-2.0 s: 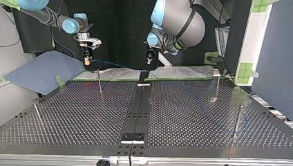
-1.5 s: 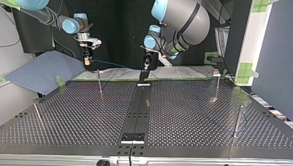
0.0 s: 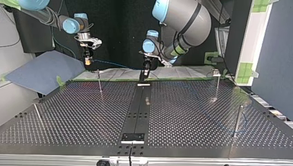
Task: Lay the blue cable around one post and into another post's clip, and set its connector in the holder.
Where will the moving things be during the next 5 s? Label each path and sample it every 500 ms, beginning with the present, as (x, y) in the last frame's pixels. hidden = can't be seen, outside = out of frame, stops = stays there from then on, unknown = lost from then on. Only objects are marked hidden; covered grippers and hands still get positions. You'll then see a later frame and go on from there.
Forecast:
blue cable with connector: (190, 90) (190, 90) (190, 90) (190, 90) (190, 90) (188, 89) (185, 88) (183, 88) (182, 87) (181, 88) (180, 89)
robot's left gripper: (146, 73) (146, 73) (146, 73) (146, 75) (145, 74) (140, 70) (130, 63) (128, 63) (129, 67) (125, 68) (125, 70)
robot's right gripper: (89, 61) (89, 61) (90, 61) (90, 61) (90, 61) (86, 62) (81, 63) (76, 67) (72, 68) (68, 69) (65, 70)

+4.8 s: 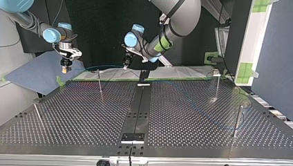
robot's left gripper: (125, 69) (124, 71) (124, 72) (124, 73) (123, 72) (117, 67) (116, 70) (118, 72) (122, 71) stops

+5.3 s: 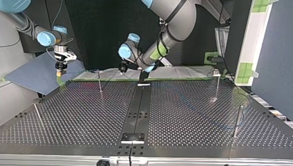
robot's left gripper: (121, 74) (121, 76) (122, 76) (118, 73) (107, 65) (108, 63) (111, 63) (111, 63) (112, 63) (113, 64) (115, 69)

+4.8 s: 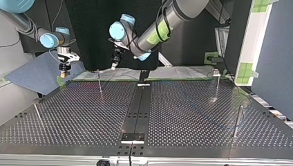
robot's left gripper: (114, 67) (120, 75) (127, 81) (130, 81) (140, 76) (149, 67) (156, 59) (162, 50) (165, 41) (167, 38) (167, 41)

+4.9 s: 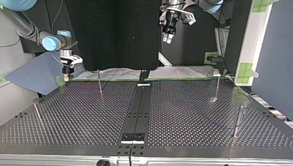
blue cable with connector: (182, 87) (179, 87) (174, 88) (167, 89) (163, 90) (161, 90) (158, 89) (156, 88) (155, 88) stops
robot's right gripper: (69, 78) (69, 83) (69, 87) (60, 90) (56, 90) (51, 90) (46, 92) (39, 92) (37, 92) (35, 94) (37, 96)

